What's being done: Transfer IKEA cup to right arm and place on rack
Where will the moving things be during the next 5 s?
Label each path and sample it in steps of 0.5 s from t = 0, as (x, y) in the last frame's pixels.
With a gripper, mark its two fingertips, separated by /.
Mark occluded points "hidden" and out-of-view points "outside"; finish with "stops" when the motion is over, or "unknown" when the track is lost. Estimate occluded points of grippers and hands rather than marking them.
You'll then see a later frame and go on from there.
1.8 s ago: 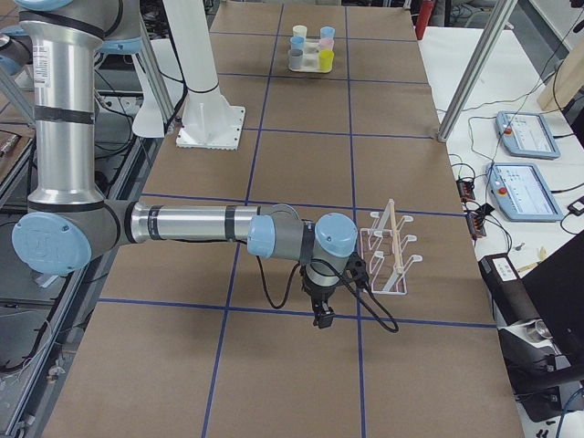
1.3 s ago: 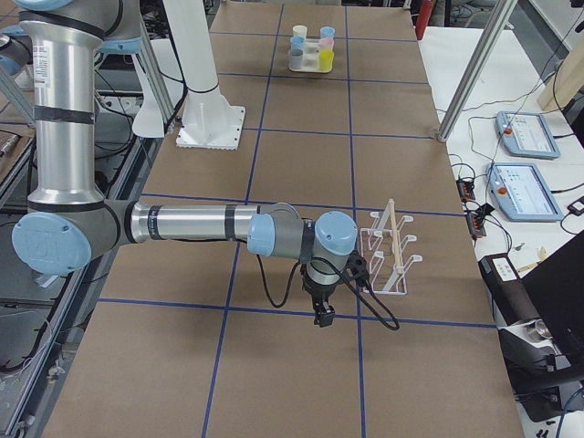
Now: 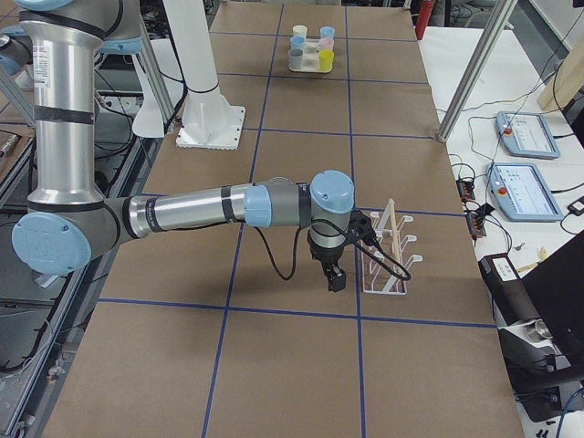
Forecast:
robot's left gripper: outside outside outside outside (341, 5)/(333, 12) (337, 14)/(329, 21) (335, 20)/(328, 28) (334, 25)/(328, 32) (331, 31)/(329, 34) (331, 33)/(331, 33) (337, 26)/(336, 26)
robot's right gripper: (317, 259)/(332, 287) (321, 227)/(340, 252) (322, 181)/(338, 205) (316, 154)/(328, 176) (314, 135)/(324, 156) (314, 126)/(323, 145) (314, 125)/(323, 144) (314, 125)/(323, 144) (314, 126)/(324, 144) (314, 125)/(324, 144) (317, 121)/(327, 139)

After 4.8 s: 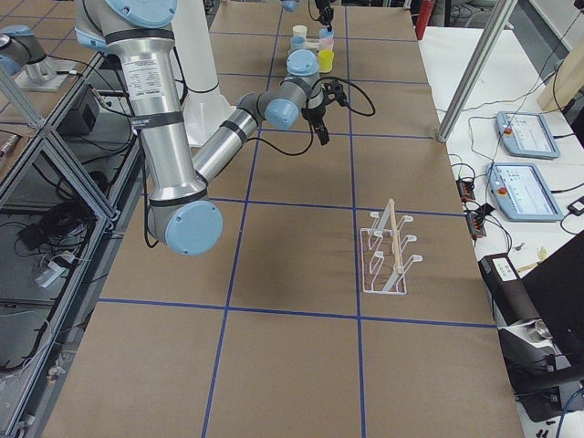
light blue cup: (327, 36) (335, 22) (344, 7) (337, 10) (325, 18) (313, 27) (311, 41) (310, 50) (308, 52) (306, 54) (303, 56)
robot's left gripper: (332, 33)/(332, 33) (345, 13)/(345, 13) outside outside (322, 6)/(322, 6) (317, 25)/(317, 25) (316, 43)/(316, 43) (314, 49)/(314, 49) (312, 51)/(312, 51) (308, 55)/(308, 54) (304, 57)/(304, 57)
robot's right gripper: (315, 124)/(325, 142) (318, 111)/(330, 129) (317, 90)/(330, 105) (300, 76)/(315, 88) (295, 69)/(314, 78) (294, 72)/(313, 79) (291, 69)/(310, 76) stops

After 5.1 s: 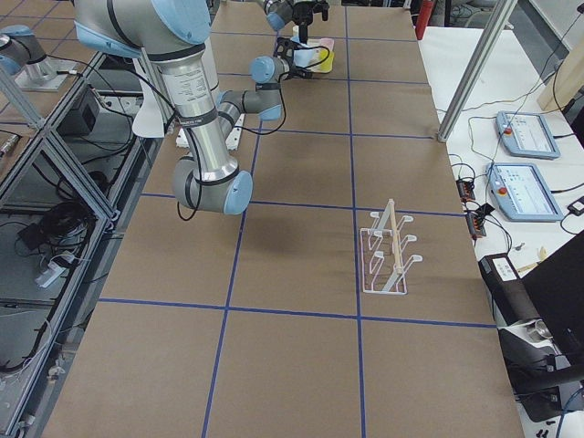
light blue cup: (303, 57) (303, 57) (303, 58) (305, 60) (307, 63) (322, 73) (350, 94) (378, 123) (390, 152) (394, 182) (396, 209)
robot's left gripper: (304, 58)/(304, 57) (303, 59)/(303, 58) (303, 59)/(303, 59) (303, 59)/(302, 58) (308, 54)/(306, 49) (322, 42)/(317, 38) (330, 21)/(323, 22) outside/(325, 5) stops
robot's right gripper: (291, 66)/(309, 73) (292, 66)/(309, 72) (292, 66)/(308, 72) (293, 66)/(308, 71) (294, 71)/(308, 75) (307, 81)/(321, 86) (336, 97)/(351, 103) (369, 125)/(387, 127) (396, 164)/(417, 157) (407, 195)/(428, 183) (385, 223)/(406, 211)

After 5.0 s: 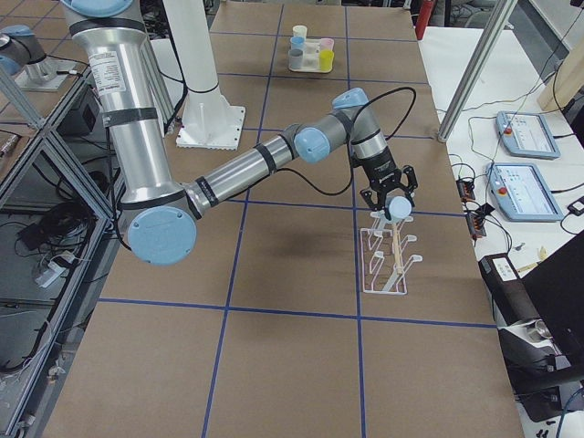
light blue cup: (397, 209) (390, 213) (382, 216) (376, 219) (375, 221) (375, 222) (375, 224) (376, 227) (376, 232) (375, 236) (375, 240)
robot's right gripper: (387, 222)/(407, 211) (373, 222)/(392, 211) (368, 226)/(388, 214) (373, 225)/(391, 213) (373, 228)/(391, 217) (372, 229)/(389, 218) (372, 230)/(389, 218) (374, 232)/(391, 221) (374, 234)/(391, 223) (374, 236)/(391, 224) (371, 232)/(394, 216)

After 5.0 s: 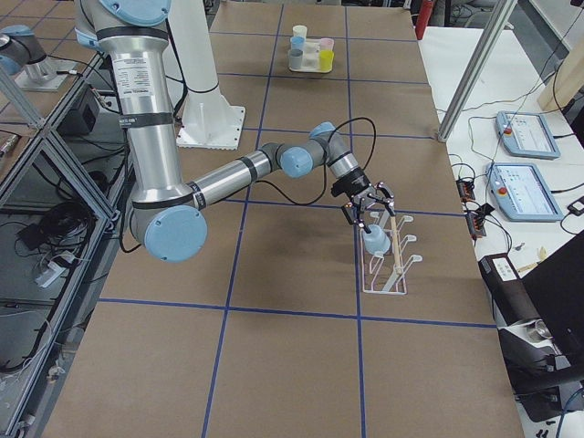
cream white cup: (299, 34) (299, 34) (299, 34) (299, 34) (299, 34) (299, 34) (299, 34) (299, 34) (299, 34) (304, 26) (314, 11)
robot's left gripper: outside/(321, 4) outside/(322, 3) outside/(317, 4) (315, 2)/(306, 10) (310, 12)/(303, 19) (308, 21)/(301, 26) (309, 28)/(303, 32) (307, 30)/(304, 32) (304, 31)/(304, 31) (308, 21)/(308, 21) outside
robot's right gripper: (371, 233)/(393, 217) (363, 210)/(387, 194) (336, 180)/(361, 174) (319, 157)/(343, 158) (318, 154)/(341, 156) (318, 154)/(341, 156) (318, 155)/(342, 157) (318, 155)/(342, 157) (319, 155)/(342, 157) (320, 147)/(343, 148) (314, 130)/(335, 133)

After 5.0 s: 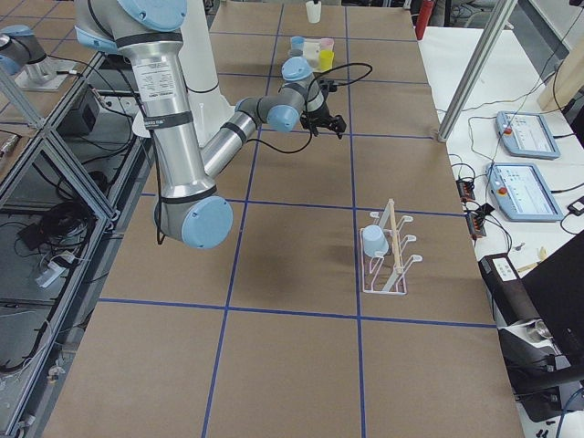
cream white cup: (314, 12) (312, 5) (311, 5) (309, 22) (307, 39) (304, 54) (301, 58) (297, 62) (295, 65) stops
robot's left gripper: (319, 2)/(319, 2) outside outside (311, 22)/(311, 22) (306, 43)/(306, 43) (305, 58)/(305, 58) (303, 61)/(303, 61) (300, 62)/(300, 62) (296, 64)/(296, 64) stops
robot's right gripper: (315, 131)/(337, 134) (295, 115)/(316, 120) (286, 98)/(306, 103) (284, 87)/(304, 93) (282, 81)/(302, 87) (281, 78)/(302, 84) stops

